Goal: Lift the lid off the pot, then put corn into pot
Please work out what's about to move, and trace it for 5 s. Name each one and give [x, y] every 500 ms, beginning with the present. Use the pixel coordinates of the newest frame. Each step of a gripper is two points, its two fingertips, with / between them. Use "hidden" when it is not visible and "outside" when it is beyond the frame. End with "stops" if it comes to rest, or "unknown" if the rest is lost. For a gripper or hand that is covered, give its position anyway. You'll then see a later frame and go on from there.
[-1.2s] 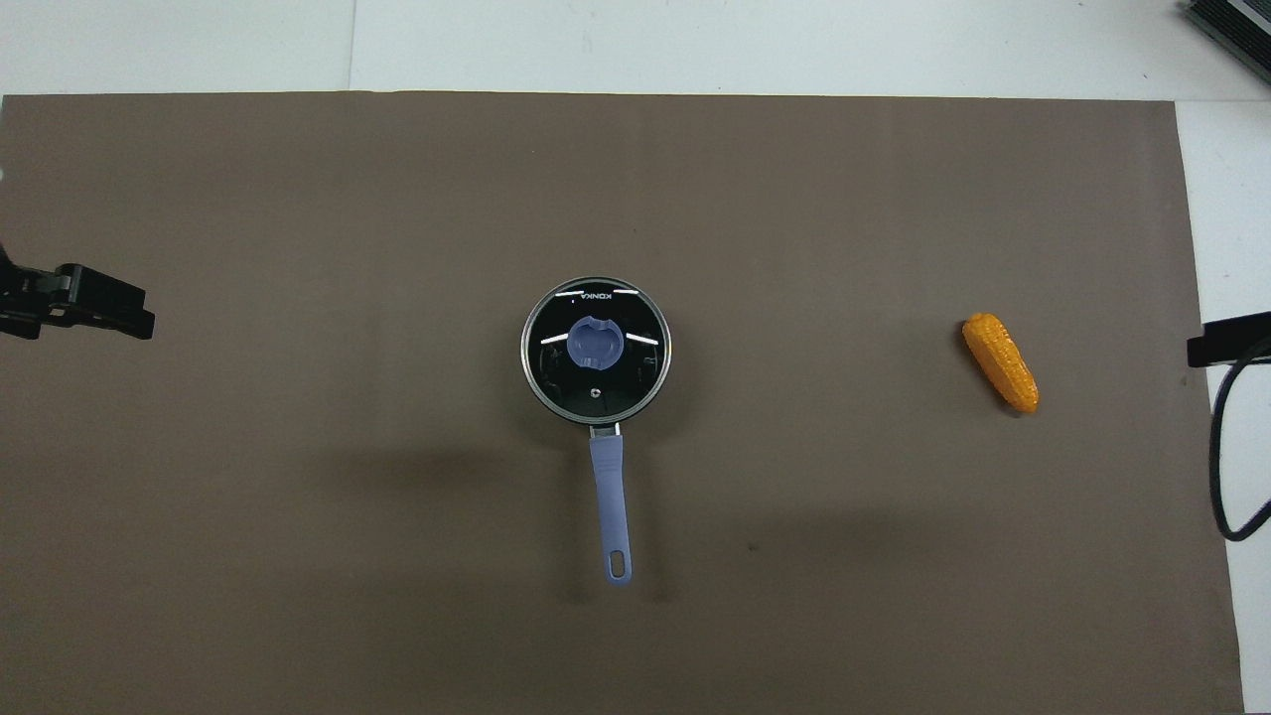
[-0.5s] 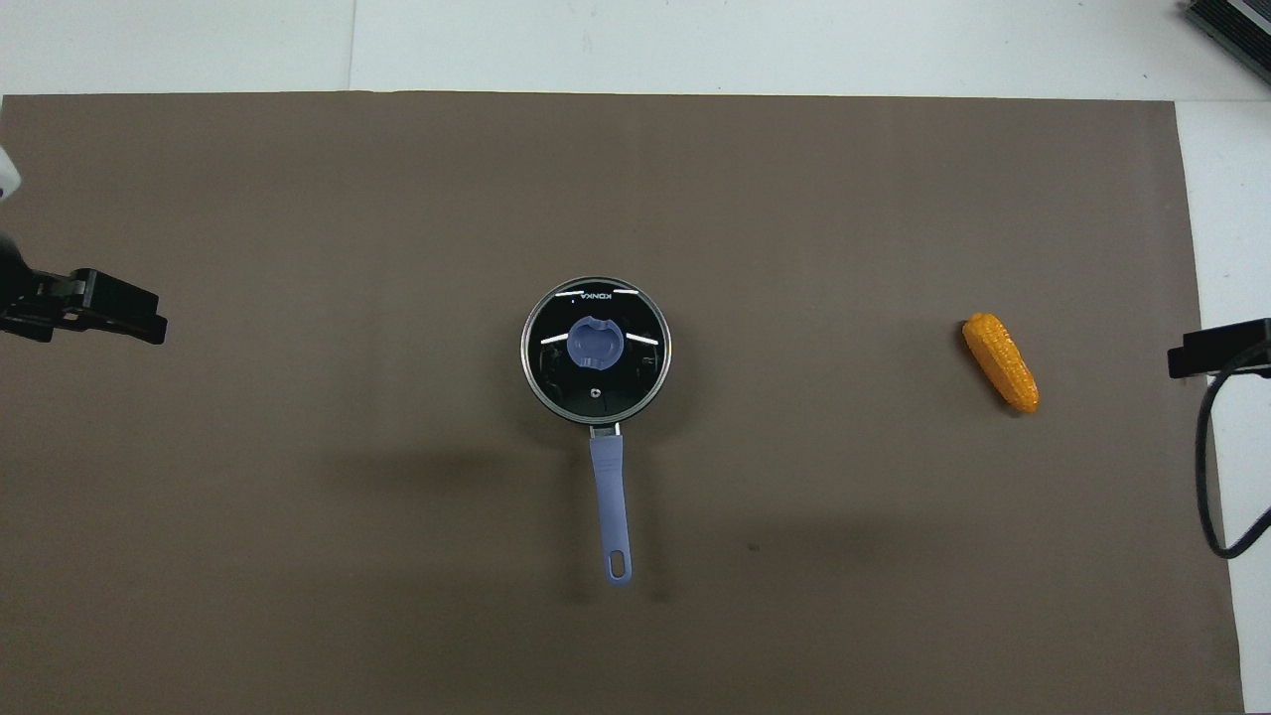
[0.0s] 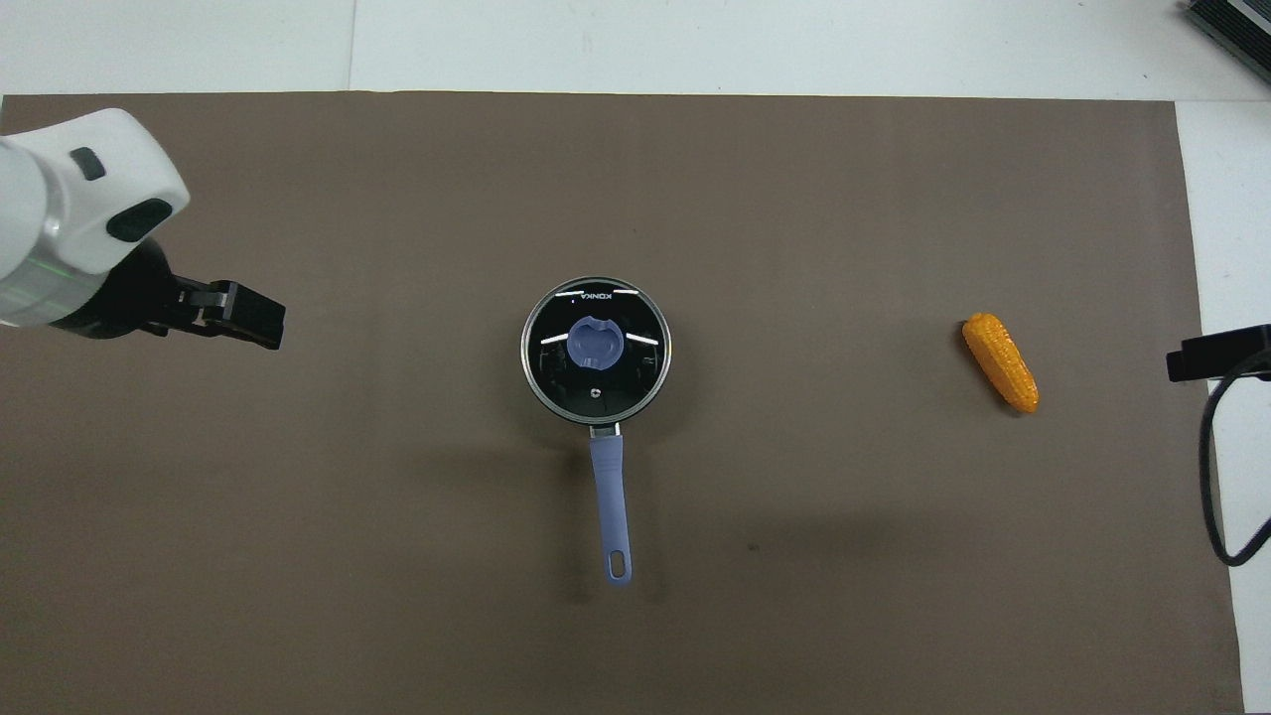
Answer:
glass lid with blue knob: [596, 352] [596, 352] [596, 352] [596, 352] [596, 352] [594, 352] [591, 350] [536, 326] [446, 294] [323, 297] [248, 354]
yellow corn cob: [1001, 362] [1001, 362] [1001, 362] [1001, 362] [1001, 362] [1009, 350] [1023, 337] [1031, 329] [980, 326] [760, 353] [645, 355]
robot's left gripper: [277, 334]/[171, 322] [442, 339]/[341, 325] [563, 345]/[475, 333] [628, 341]/[546, 334] [630, 336]/[551, 327] [627, 337]/[552, 330] [616, 338]/[563, 332] [585, 317]/[527, 315] [461, 271]/[399, 273] [334, 271]/[270, 268] [247, 342]/[184, 335]
robot's right gripper: outside/[1181, 367] [1174, 320]/[1088, 357] [1066, 293]/[1009, 339] [1039, 325]/[991, 370] [1021, 337]/[987, 369] [1009, 344]/[991, 359] [1027, 321]/[1007, 337] [1072, 315]/[1048, 329] [988, 315]/[958, 326] [762, 345]/[733, 352] [635, 330]/[605, 334]

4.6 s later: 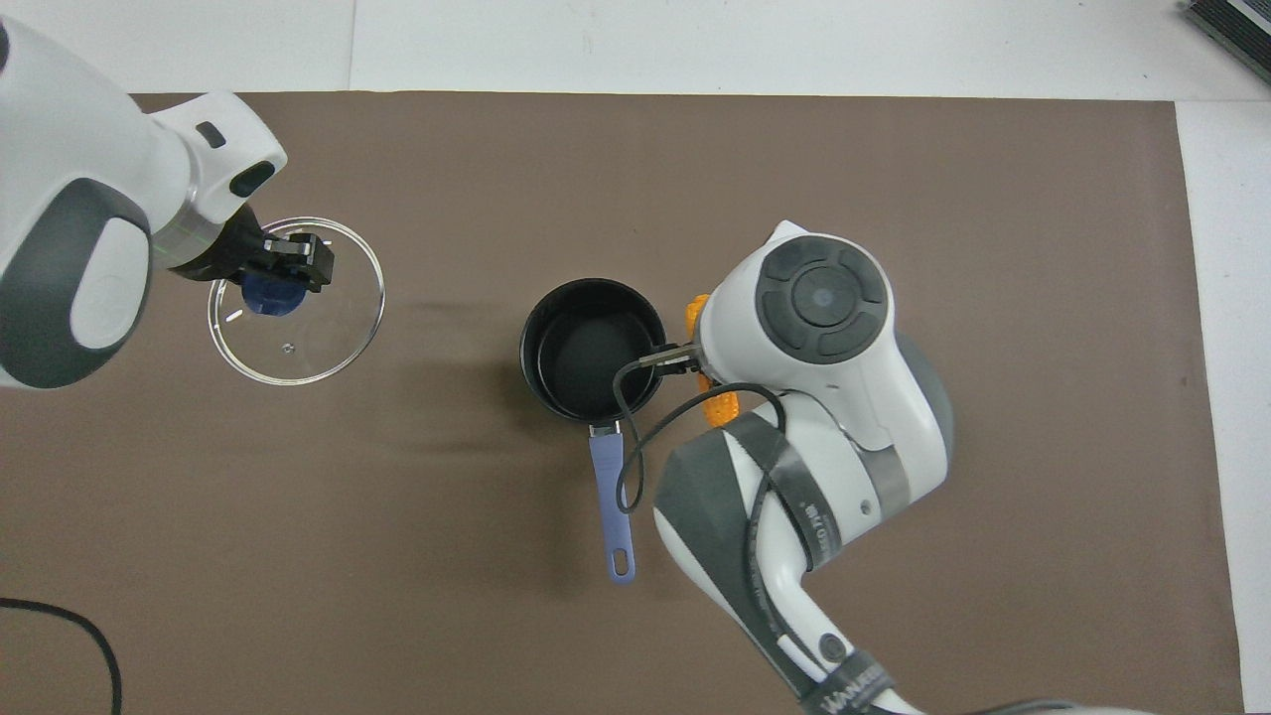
glass lid with blue knob: [296, 300] [235, 369] [200, 408] [198, 428] [211, 439] stops
yellow corn cob: [713, 360] [626, 354] hidden hidden [608, 353] stops
robot's left gripper: [308, 281]/[244, 277] [239, 357]/[176, 350] [201, 390]/[143, 386] [206, 425]/[154, 421] [214, 428]/[164, 423] [211, 396]/[133, 392] [197, 359]/[109, 357] [150, 354]/[48, 347] [109, 369]/outside [102, 369]/outside [100, 367]/outside
robot's right gripper: [726, 354]/[696, 359] [613, 327]/[585, 331] [608, 328]/[581, 332] [616, 344]/[590, 349] [648, 329]/[576, 341] [824, 269]/[735, 270] [1023, 300]/[920, 302] [1176, 308]/[1064, 304] outside/[1186, 359] stops

